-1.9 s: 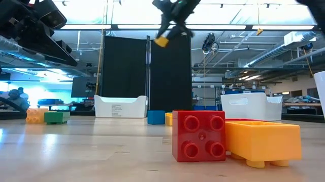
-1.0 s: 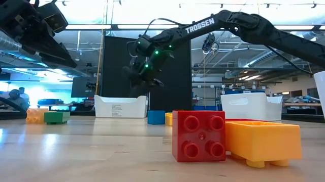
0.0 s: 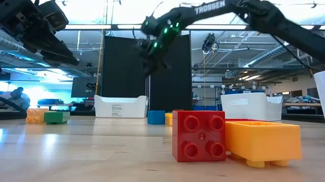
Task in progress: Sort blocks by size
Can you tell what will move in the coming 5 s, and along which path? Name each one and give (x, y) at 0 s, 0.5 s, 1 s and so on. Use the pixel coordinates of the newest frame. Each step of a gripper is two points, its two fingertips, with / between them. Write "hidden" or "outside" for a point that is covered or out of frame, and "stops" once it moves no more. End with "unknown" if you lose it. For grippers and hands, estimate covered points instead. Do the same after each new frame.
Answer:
robot's left gripper: (78, 64)/(71, 56) (79, 61)/(71, 55) (78, 61)/(70, 57) (99, 26)/(94, 19) outside (125, 13)/(123, 6) (117, 22)/(112, 14) (79, 33)/(57, 20) outside outside outside
robot's right gripper: (141, 77)/(141, 77) (163, 62)/(164, 62) (217, 71)/(217, 71) (258, 79)/(258, 79) (265, 62)/(265, 62) (261, 56)/(261, 57) (257, 56)/(257, 57) (258, 57)/(258, 57) stops

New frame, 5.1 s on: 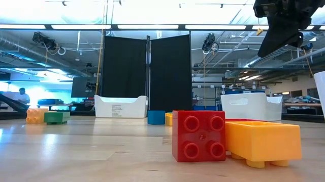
small red block: hidden hidden (84, 15) (119, 39) (137, 71) (129, 88) (123, 99) hidden hidden hidden hidden
robot's left gripper: outside outside (32, 11)/outside (129, 50)/(129, 50) (143, 76)/(143, 77) (124, 90)/(126, 90) (120, 104)/(122, 104) (118, 112)/(121, 113) (116, 114)/(120, 115) (116, 113)/(121, 115) (116, 105)/(121, 106)
robot's right gripper: (260, 57)/(260, 57) (260, 57)/(260, 57) (260, 56)/(260, 57) (255, 50)/(255, 51) (250, 49)/(250, 49) (237, 54)/(237, 55) (232, 57)/(232, 58) (230, 57)/(231, 57) (229, 58)/(230, 59) stops

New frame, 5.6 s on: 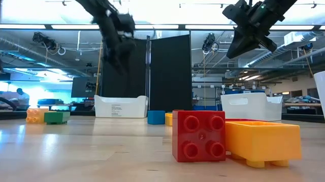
robot's left gripper: (122, 75)/(128, 74) (117, 60)/(120, 53) (103, 78)/(102, 70) (110, 86)/(106, 78) (109, 88)/(103, 81) (101, 89)/(94, 83) (96, 87)/(88, 80) (96, 87)/(88, 81) (96, 87)/(88, 80) (96, 87)/(88, 80) (98, 85)/(92, 79)
robot's right gripper: (227, 57)/(229, 58) (227, 57)/(231, 60) (223, 53)/(230, 60) (203, 50)/(210, 58) (171, 75)/(181, 78) (178, 104)/(188, 104) (185, 111)/(195, 110) (189, 113)/(199, 112) (192, 108)/(202, 107) (186, 110)/(194, 110) (193, 120)/(202, 120)

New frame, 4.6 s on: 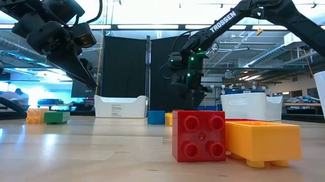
long yellow block: hidden hidden hidden hidden (192, 97) (209, 74) (243, 81) (247, 101) hidden hidden hidden
robot's left gripper: (96, 87)/(89, 80) (98, 85)/(92, 79) (99, 85)/(92, 78) (98, 85)/(92, 79) (101, 83)/(95, 76) (111, 73)/(106, 65) (113, 71)/(110, 64) (114, 70)/(114, 64) (114, 70)/(114, 64) (114, 71)/(113, 64) (116, 68)/(114, 60)
robot's right gripper: (186, 110)/(194, 110) (193, 121)/(202, 121) (191, 120)/(199, 119) (193, 120)/(198, 120) (193, 101)/(199, 101) (207, 73)/(213, 75) (244, 84)/(252, 86) (248, 108)/(258, 108) (244, 108)/(255, 109) (242, 106)/(256, 108) (243, 81)/(257, 85)

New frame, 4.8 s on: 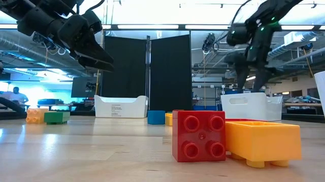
small blue block: (156, 117) (156, 117) (156, 117) (156, 117) (156, 117) (156, 117) (156, 117) (154, 117) (162, 107) (153, 75) (138, 81)
robot's left gripper: (115, 70)/(114, 63) (121, 62)/(119, 53) (140, 65)/(140, 60) (156, 83)/(163, 78) (156, 110)/(164, 111) (156, 112)/(163, 114) (157, 119)/(164, 123) (158, 120)/(162, 122) (166, 110)/(170, 111) (161, 77)/(164, 76) (133, 79)/(137, 79)
robot's right gripper: (240, 90)/(253, 93) (247, 63)/(260, 70) (255, 54)/(267, 61) (262, 50)/(272, 59) (267, 45)/(275, 56) (267, 45)/(275, 55) (267, 44)/(275, 55) (267, 45)/(275, 55) (266, 45)/(275, 55) (265, 49)/(274, 58) (261, 55)/(272, 63)

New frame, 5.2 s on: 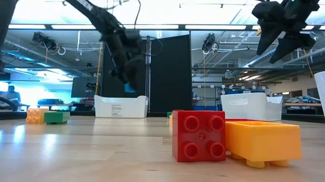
robot's left gripper: (132, 90)/(136, 89) (141, 103)/(143, 104) (140, 104)/(141, 106) (140, 104)/(142, 106) (139, 102)/(141, 105) (138, 83)/(142, 82) (122, 63)/(127, 60) (94, 66)/(97, 60) (74, 71)/(68, 65) (53, 80)/(39, 75) (51, 78)/(36, 72)
robot's right gripper: (258, 55)/(271, 63) (254, 55)/(269, 63) (250, 53)/(265, 61) (250, 52)/(265, 61) (250, 52)/(265, 61) (250, 53)/(264, 61) (236, 49)/(245, 57) (219, 46)/(222, 52) (222, 40)/(222, 44) (222, 77)/(226, 78) (210, 108)/(216, 109)

